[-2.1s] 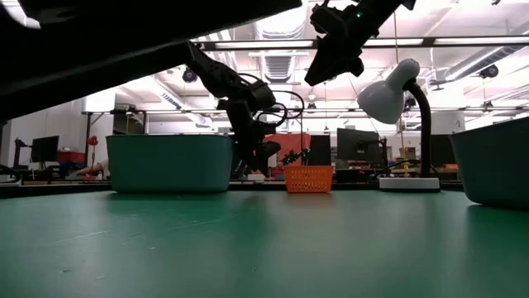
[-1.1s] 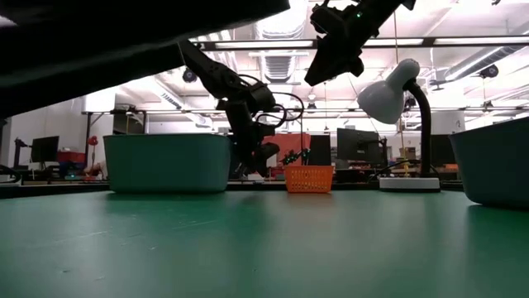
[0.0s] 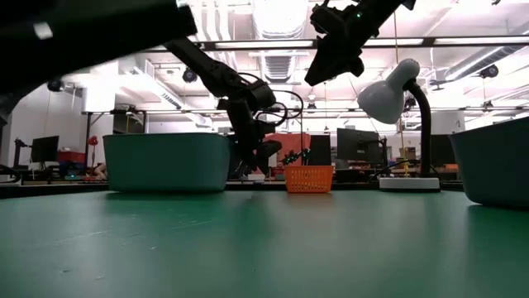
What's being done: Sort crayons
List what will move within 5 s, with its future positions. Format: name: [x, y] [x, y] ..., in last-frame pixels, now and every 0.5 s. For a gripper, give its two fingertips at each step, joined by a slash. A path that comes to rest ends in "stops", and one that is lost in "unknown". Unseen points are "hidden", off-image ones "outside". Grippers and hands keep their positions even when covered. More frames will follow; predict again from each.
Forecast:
robot's left gripper: [254, 168]/[264, 171] [257, 146]/[264, 149] [260, 144]/[258, 147] [261, 154]/[261, 158] [263, 160]/[264, 165] [257, 164]/[260, 169] [258, 166]/[261, 170] [258, 174]/[262, 178] [256, 178]/[260, 182] [255, 182]/[258, 185] [256, 183]/[256, 183]
robot's right gripper: [307, 81]/[310, 84] [325, 81]/[327, 84] [349, 77]/[350, 80] [359, 79]/[359, 82] [358, 85]/[359, 88] [357, 84]/[358, 87] [357, 85]/[358, 88] stops

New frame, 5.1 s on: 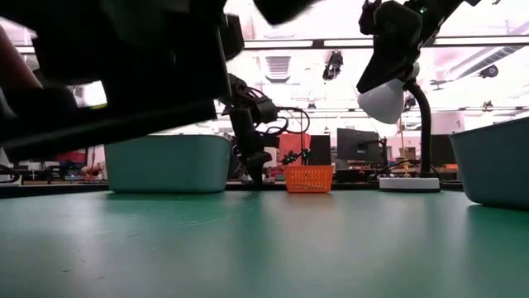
dark crayon: [253, 189] [275, 163] [293, 142] hidden hidden hidden hidden hidden hidden hidden hidden
robot's left gripper: [256, 183]/[256, 183] [257, 162]/[257, 162] [296, 144]/[296, 144] [292, 141]/[296, 140] [297, 87]/[300, 84] [272, 29]/[275, 23] outside outside outside outside outside
robot's right gripper: [359, 89]/[360, 91] [359, 89]/[360, 91] [359, 89]/[361, 92] [359, 88]/[361, 91] [364, 89]/[367, 94] [387, 49]/[389, 60] outside outside outside outside outside

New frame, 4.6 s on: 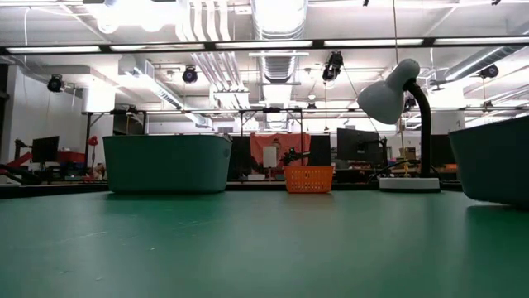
yellow marker: hidden hidden hidden [447, 73] [467, 92] [491, 117] hidden hidden hidden hidden hidden
robot's left gripper: outside outside outside outside outside outside outside outside outside [158, 49]/[157, 47] [122, 29]/[122, 29]
robot's right gripper: outside outside outside [500, 35]/[500, 36] outside outside outside outside [346, 50]/[345, 53] [354, 49]/[353, 50] [411, 30]/[409, 32]

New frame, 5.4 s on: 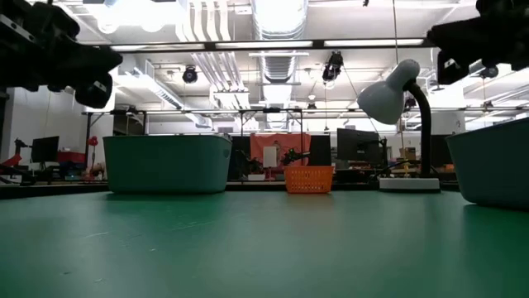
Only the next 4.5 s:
robot's left gripper: [119, 60]/[119, 60] [124, 67]/[124, 67] [137, 87]/[137, 87] [138, 92]/[138, 92] stops
robot's right gripper: [430, 43]/[428, 44] [422, 87]/[421, 87] [413, 90]/[412, 91] stops

